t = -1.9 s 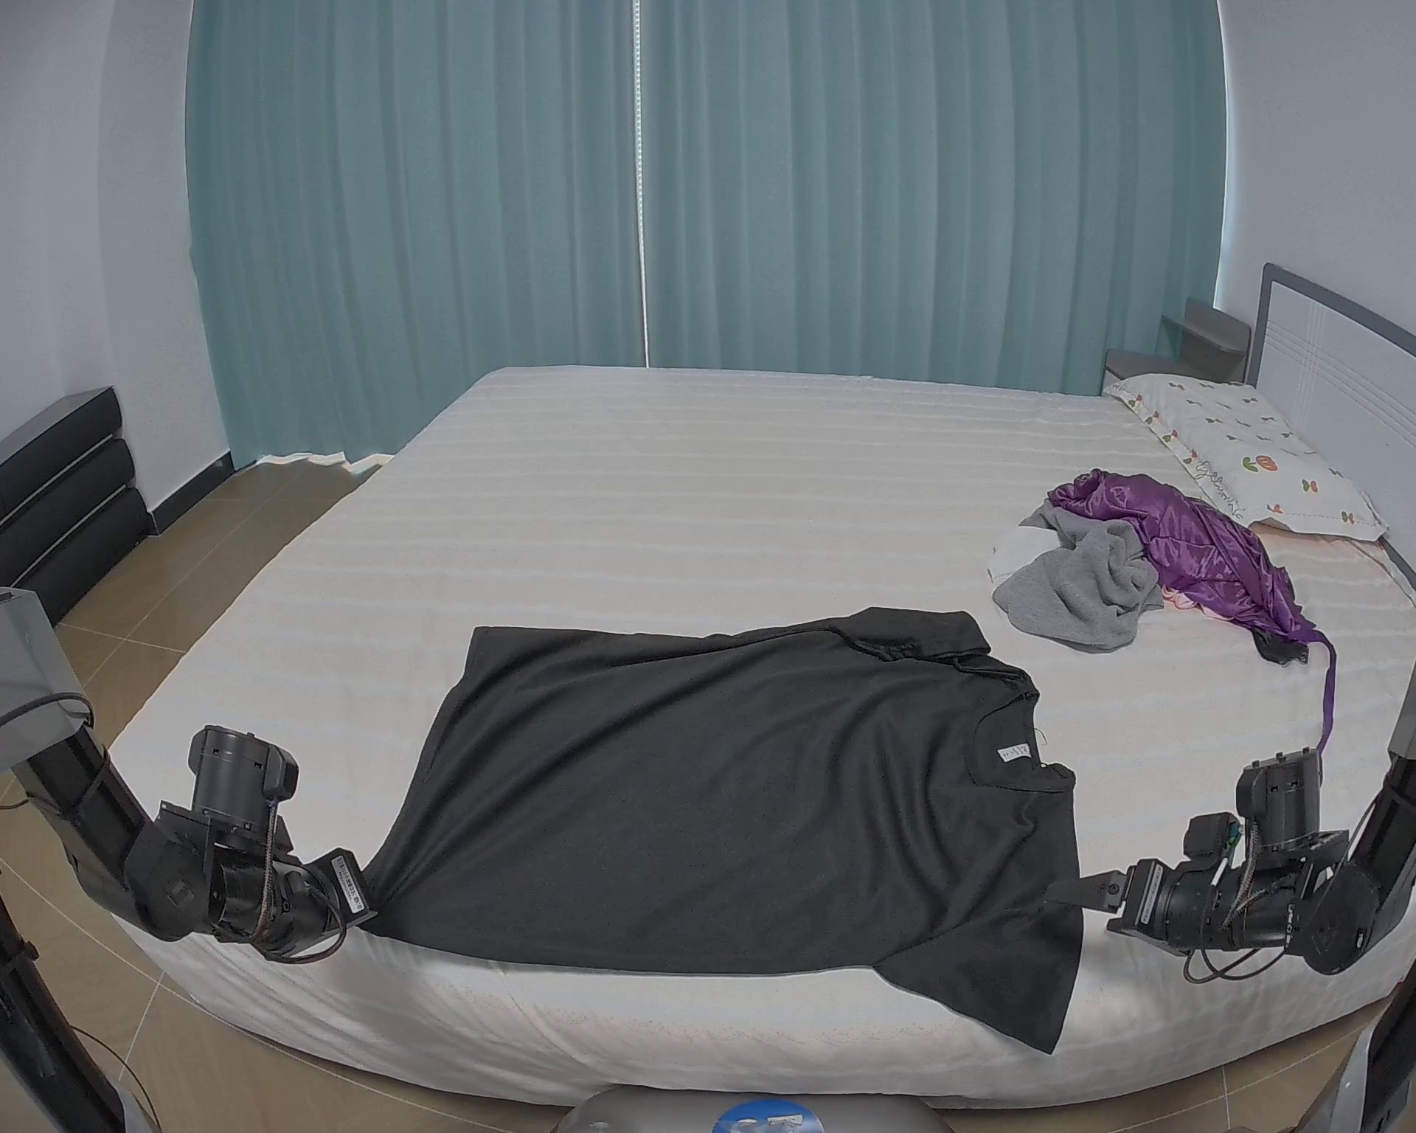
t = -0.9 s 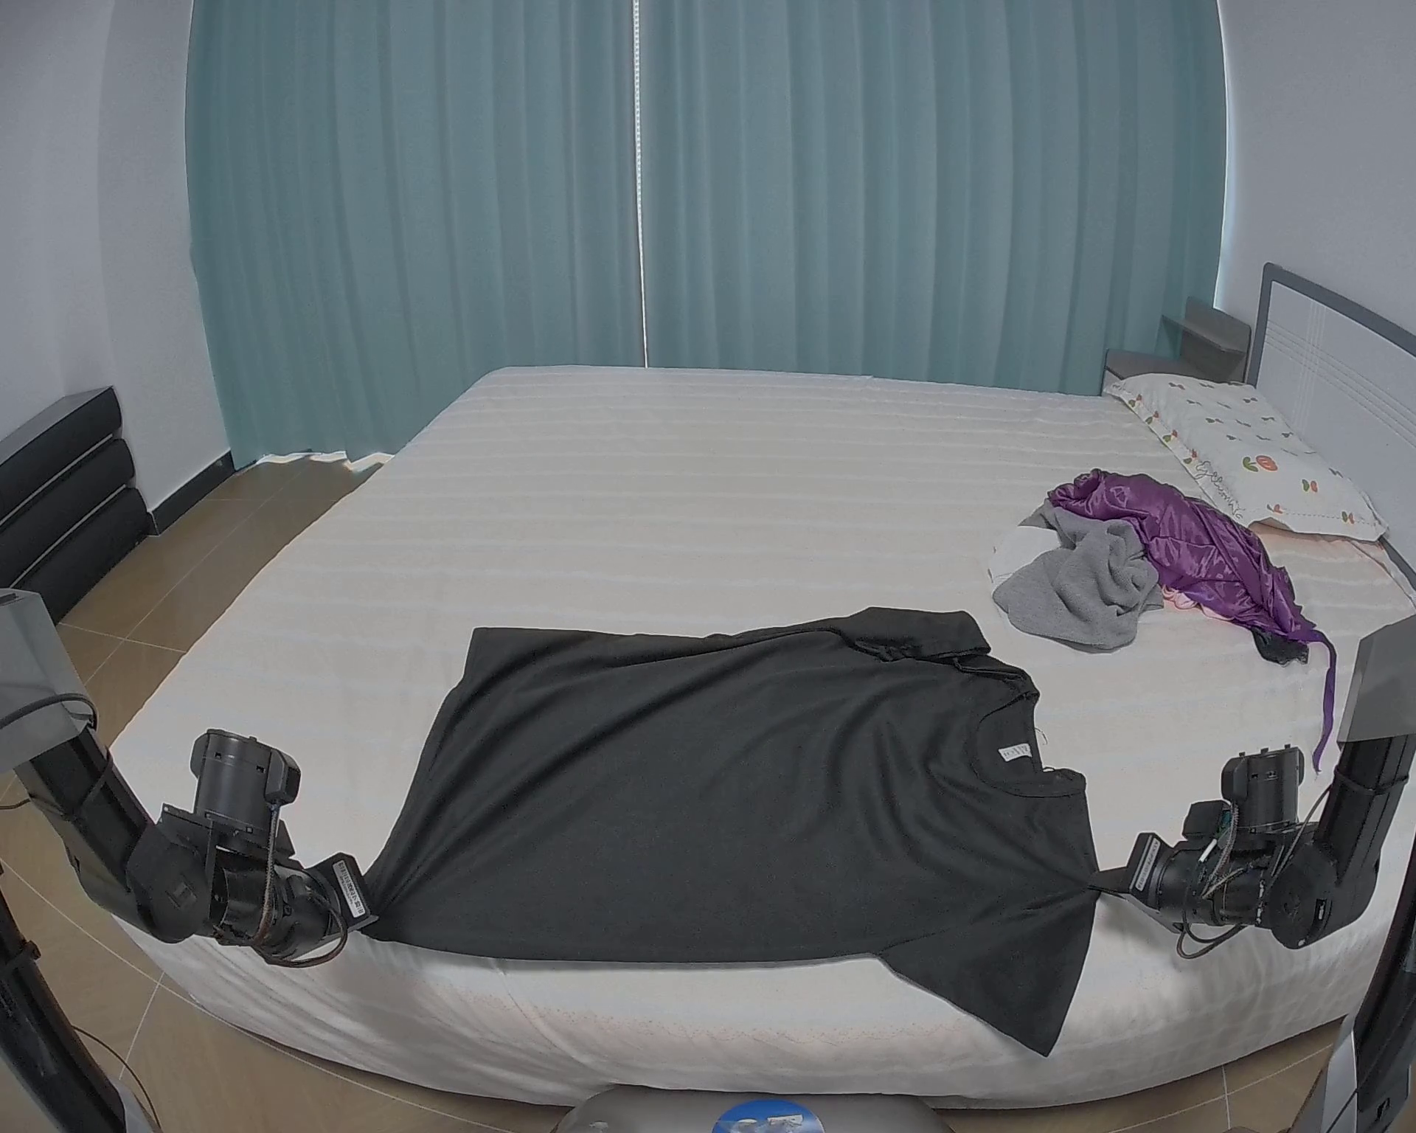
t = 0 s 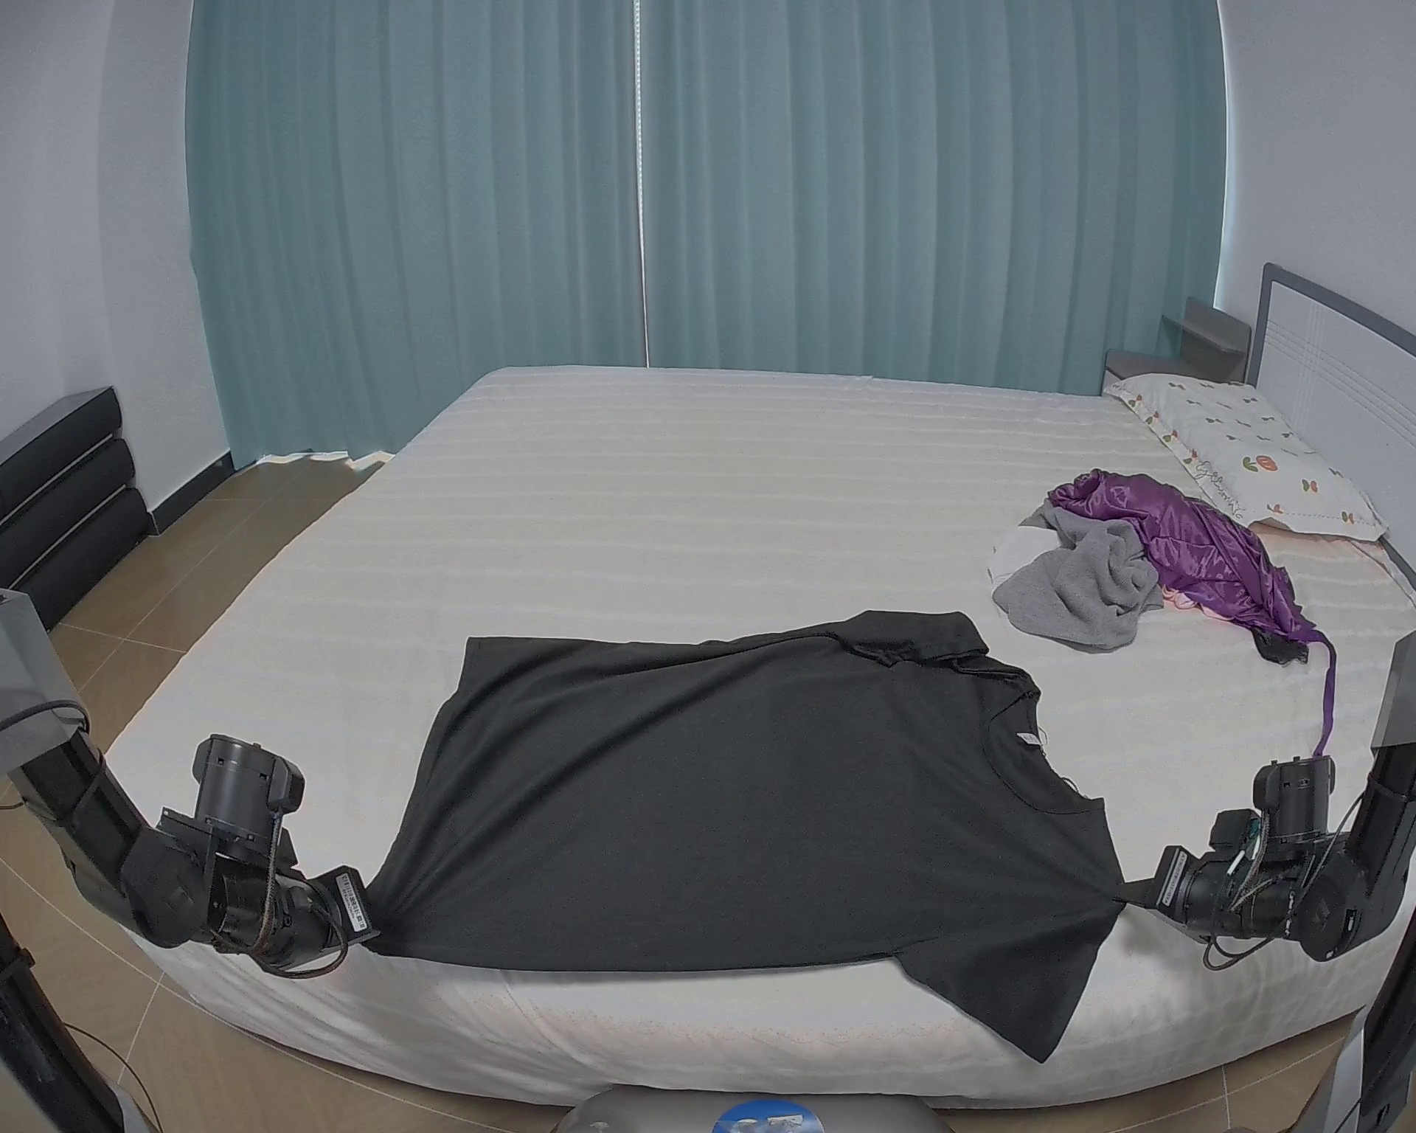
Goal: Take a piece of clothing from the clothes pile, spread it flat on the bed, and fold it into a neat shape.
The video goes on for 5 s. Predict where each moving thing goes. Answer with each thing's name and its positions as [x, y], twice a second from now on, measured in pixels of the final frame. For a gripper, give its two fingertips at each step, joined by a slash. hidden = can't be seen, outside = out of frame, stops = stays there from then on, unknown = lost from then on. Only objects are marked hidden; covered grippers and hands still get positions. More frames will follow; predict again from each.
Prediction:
black T-shirt: [759, 810] [753, 815] [750, 817] [759, 818] [772, 823] [777, 825] [777, 825] [779, 845] stops
robot's left gripper: [360, 930]/[365, 928] [321, 936]/[408, 900] [308, 900]/[393, 857] [312, 886]/[394, 834] [317, 880]/[396, 824] [325, 874]/[401, 813] [329, 866]/[405, 805] [337, 864]/[414, 803] [363, 782]/[438, 718] [426, 681]/[492, 618] [470, 669]/[528, 607]
robot's right gripper: [1120, 893]/[1123, 895] [1089, 865]/[1142, 899] [1091, 800]/[1133, 857] [1092, 809]/[1133, 867] [1090, 816]/[1131, 874] [1088, 820]/[1129, 877] [1084, 823]/[1126, 881] [1083, 825]/[1125, 882] [1083, 826]/[1125, 883] [1075, 836]/[1118, 892] [1073, 840]/[1117, 895]

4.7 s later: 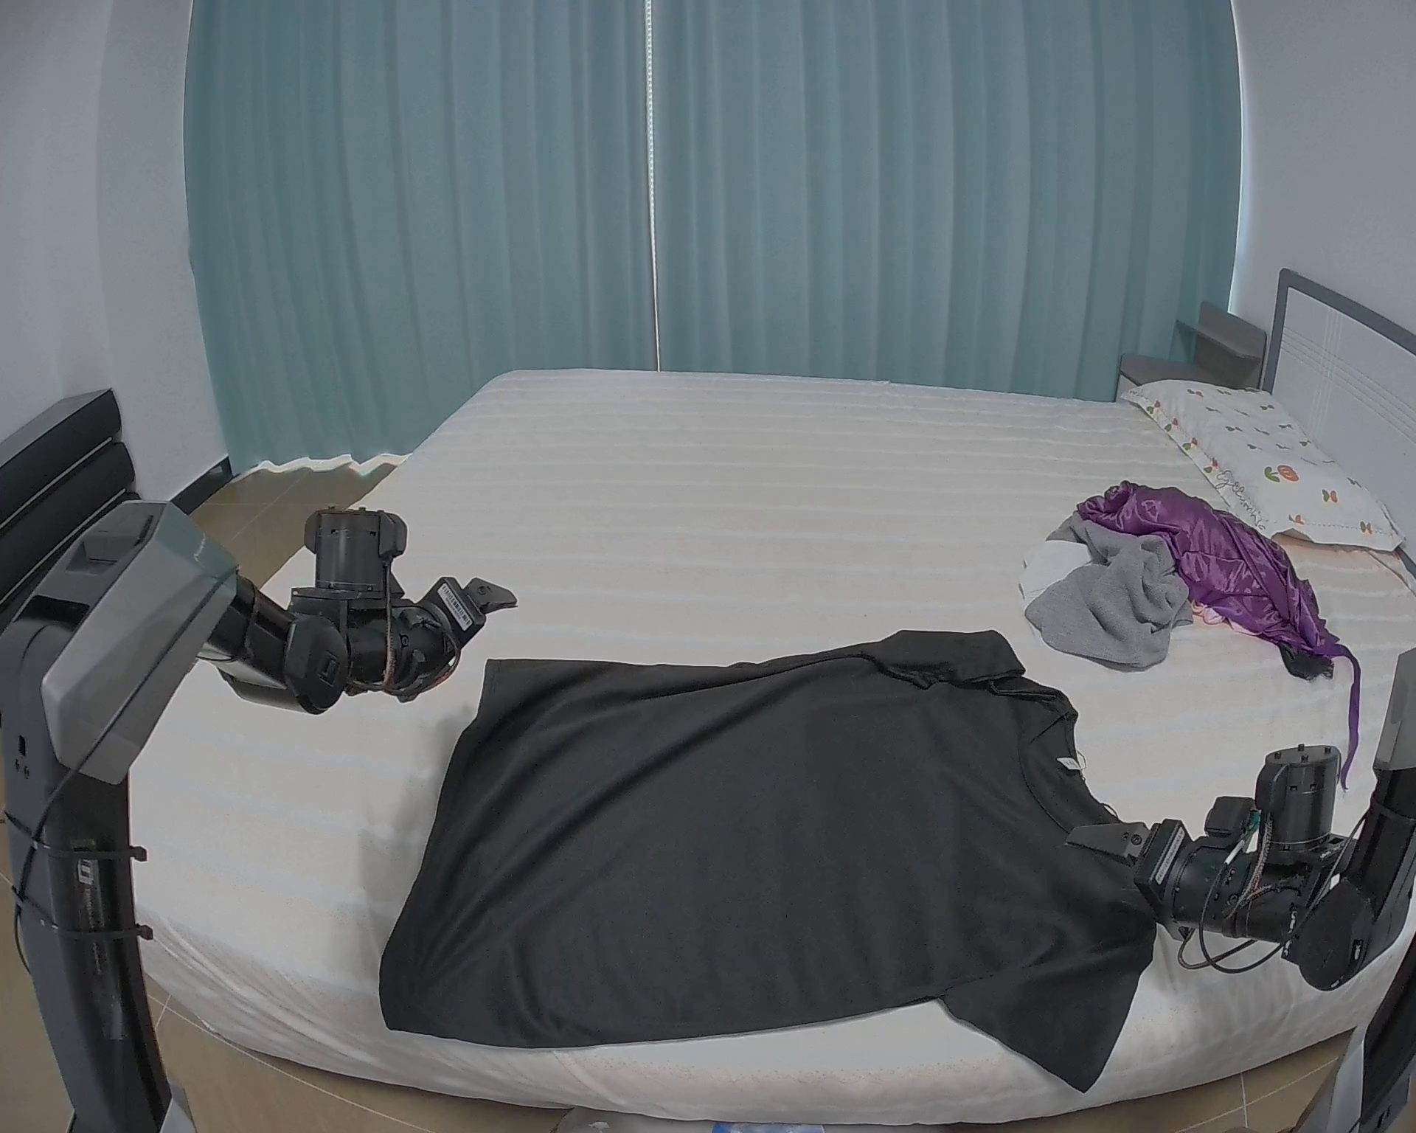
robot's left gripper: [447, 664]/[509, 600] [473, 676]/[529, 616] [492, 668]/[523, 635] [485, 612]/[488, 609] [467, 595]/[469, 591] [468, 597]/[471, 594] [468, 611]/[471, 608] [467, 622]/[470, 618] stops
robot's right gripper: [1074, 838]/[1117, 894] [1073, 840]/[1117, 895] [1070, 840]/[1114, 894] [1074, 820]/[1114, 879] [1075, 782]/[1110, 842] [1022, 699]/[1066, 757] [943, 657]/[995, 717] [938, 598]/[985, 659] [1018, 531]/[1058, 591] [1007, 629]/[1066, 657] [974, 674]/[1042, 678]

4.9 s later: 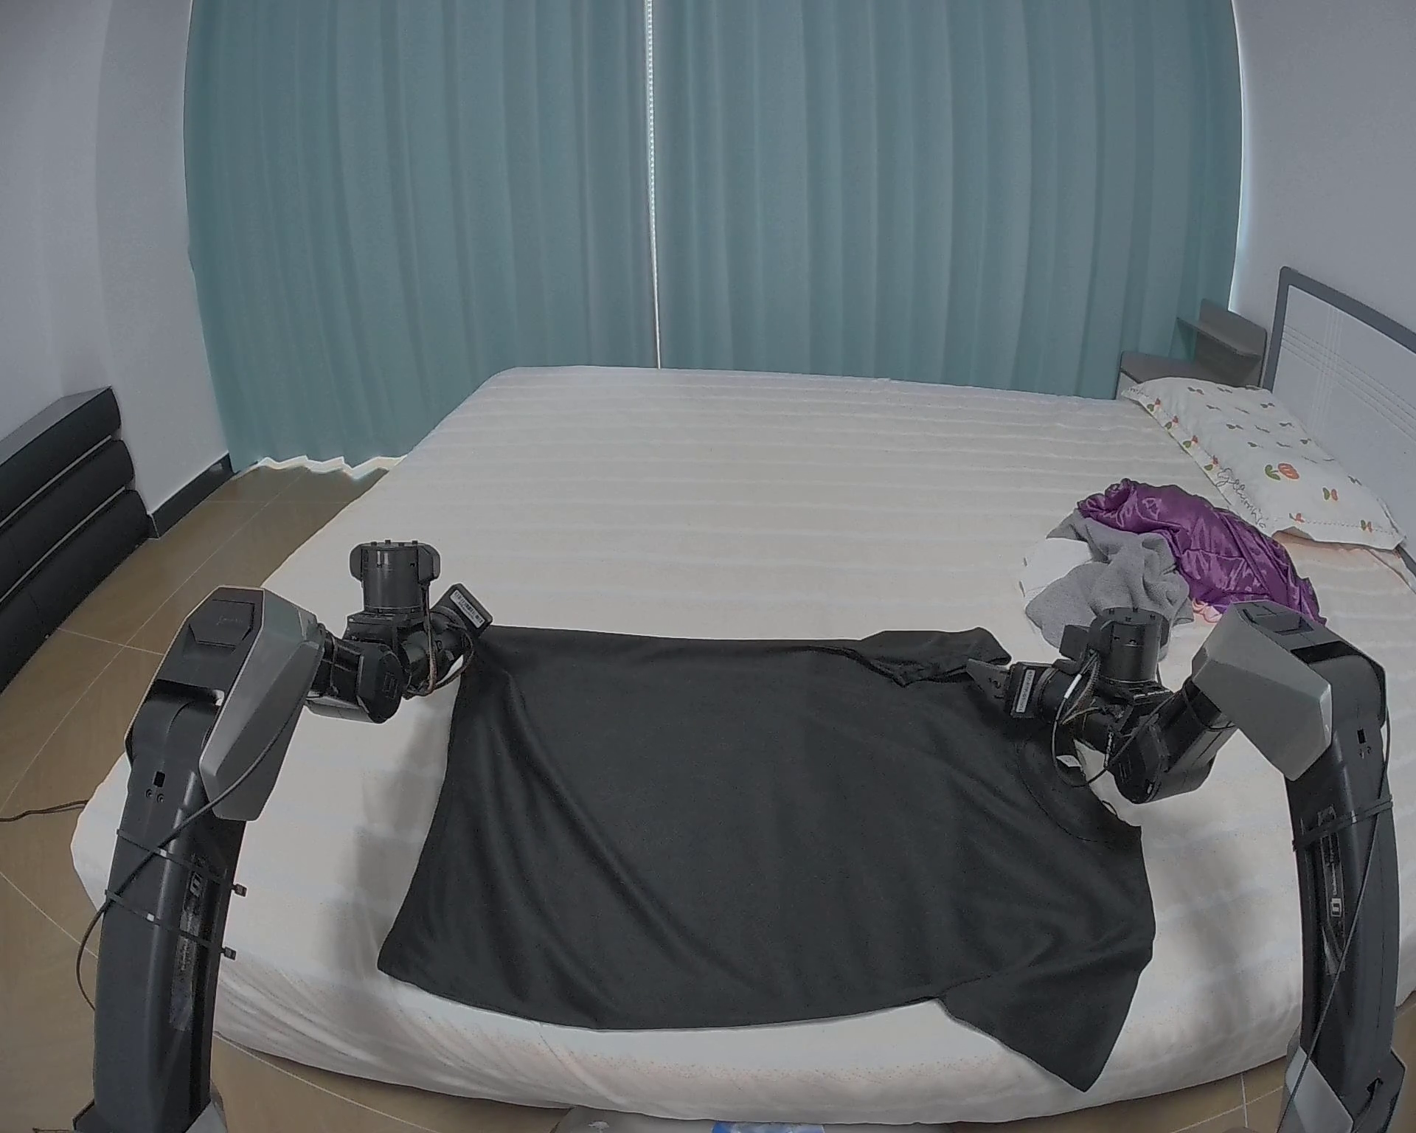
black T-shirt: [768, 830] [769, 828] [770, 828] [770, 828] [770, 828] [770, 828] [770, 828] [770, 828] [774, 819] [781, 801] [781, 792]
robot's left gripper: [467, 624]/[469, 621] [467, 624]/[469, 621] [466, 622]/[469, 619] [464, 619]/[467, 615] [465, 619]/[468, 616] [465, 616]/[468, 613] [467, 618]/[470, 615] [468, 621]/[471, 618] [463, 614]/[466, 610] [458, 595]/[461, 592] [454, 589]/[457, 585]
robot's right gripper: [979, 665]/[1045, 672] [992, 660]/[1062, 666] [1045, 630]/[1108, 653] [991, 615]/[1047, 649] [1010, 635]/[1022, 642] [1036, 602]/[1039, 604] [1004, 607]/[1056, 646] [1017, 653]/[1020, 655] [1045, 611]/[1048, 614] [1064, 575]/[1067, 578] [1064, 564]/[1067, 567]

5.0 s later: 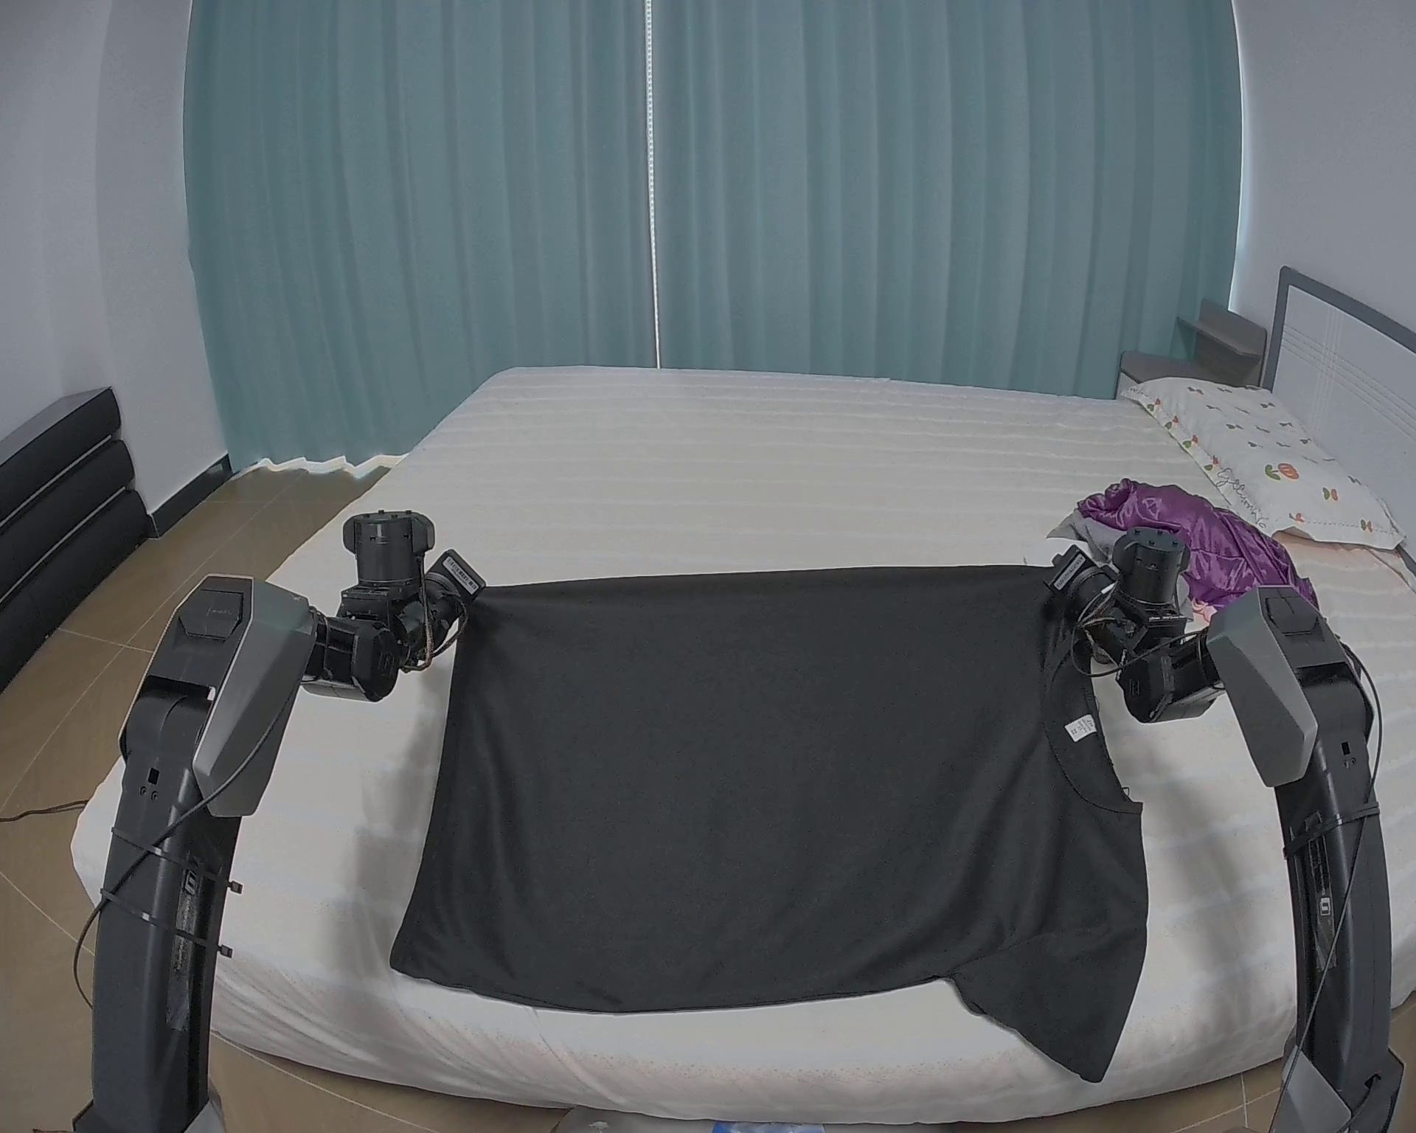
black T-shirt: [781, 792] [781, 792] [781, 805] [781, 813] [781, 814] [781, 814] [781, 806] [777, 775] [766, 776] stops
robot's left gripper: [454, 589]/[457, 585] [457, 586]/[460, 583] [468, 608]/[471, 604] [449, 642]/[502, 586] [431, 648]/[485, 588] [394, 704]/[454, 635] [379, 851]/[442, 776] [392, 902]/[454, 826] [405, 909]/[470, 835] [389, 927]/[458, 858] [387, 907]/[448, 837]
robot's right gripper: [1064, 564]/[1067, 567] [1059, 562]/[1061, 565] [1044, 592]/[1047, 594] [1020, 597]/[1059, 628] [1045, 594]/[1096, 638] [1080, 658]/[1134, 705] [1091, 802]/[1139, 858] [1079, 834]/[1126, 892] [1064, 842]/[1115, 898] stops

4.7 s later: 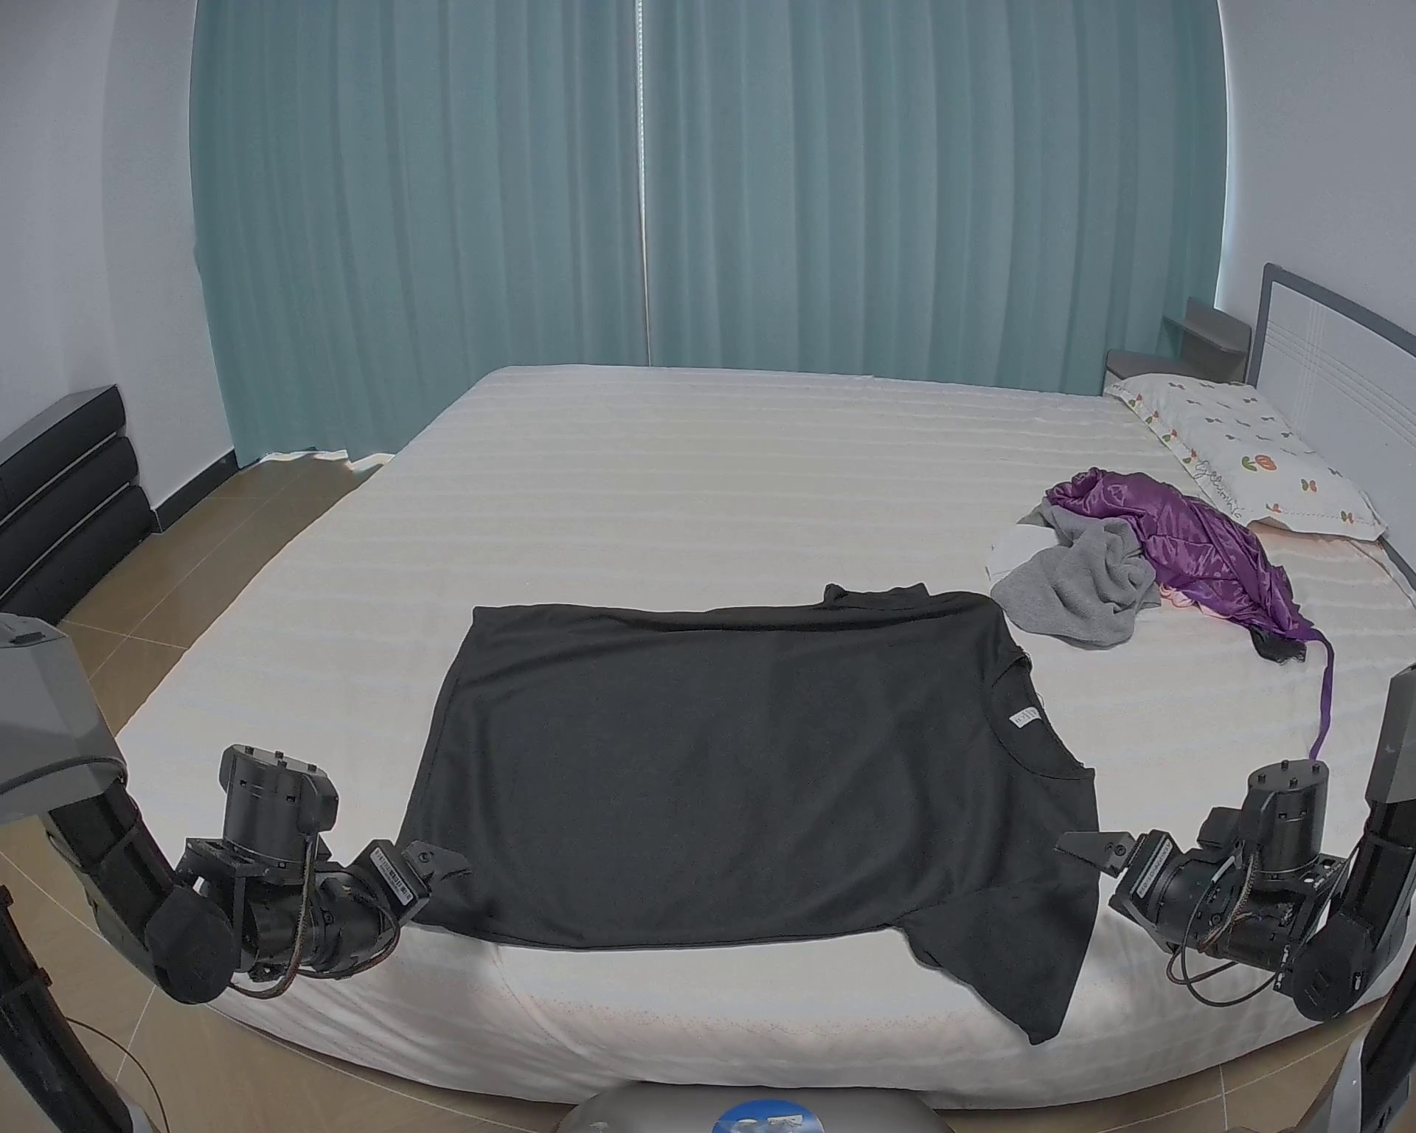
robot's left gripper: [391, 931]/[461, 863] [397, 899]/[425, 867] [383, 893]/[386, 889] [384, 893]/[388, 889] [385, 893]/[388, 889] [386, 892]/[389, 888] [387, 892]/[391, 889] [387, 893]/[391, 890] [388, 894]/[391, 891] [387, 895]/[391, 892] [378, 908]/[383, 906]
robot's right gripper: [1064, 843]/[1114, 900] [1064, 845]/[1114, 901] [1063, 849]/[1114, 904] [1051, 868]/[1108, 913] [1042, 889]/[1098, 925] [1069, 842]/[1072, 845] [1054, 803]/[1057, 805] [1033, 788]/[1085, 831] [1020, 863]/[1077, 894] [1060, 904]/[1063, 906] [1088, 936]/[1090, 937]

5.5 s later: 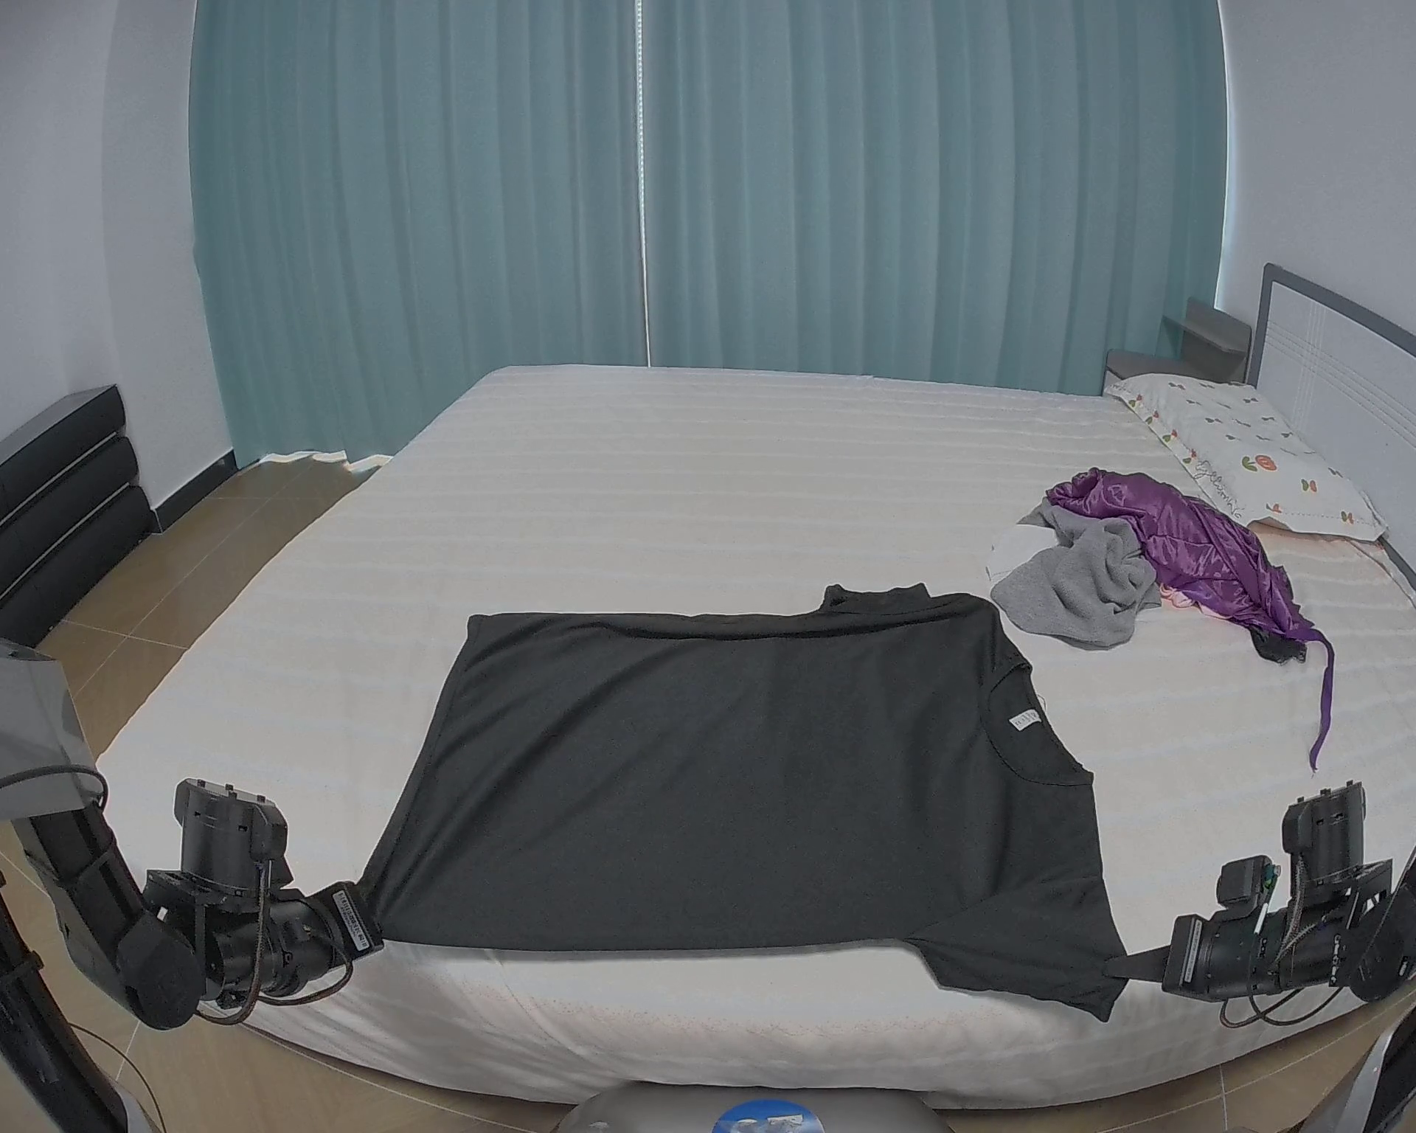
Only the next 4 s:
black T-shirt: [754, 786] [757, 791] [756, 805] [753, 811] stops
robot's left gripper: [367, 925]/[372, 923] [356, 923]/[361, 922] [354, 937]/[359, 936] [362, 955]/[366, 954] [367, 963]/[372, 961] [369, 966]/[373, 965] [370, 973]/[375, 972] [378, 972]/[389, 968] [328, 956]/[415, 925]
robot's right gripper: [1108, 970]/[1111, 971] [1121, 970]/[1124, 971] [1118, 1032]/[1122, 1032] [1097, 1042]/[1125, 1039] [1076, 947]/[1138, 960] [1067, 911]/[1104, 925] [1105, 940]/[1108, 942] [1108, 949]/[1112, 950] [1087, 917]/[1141, 951]

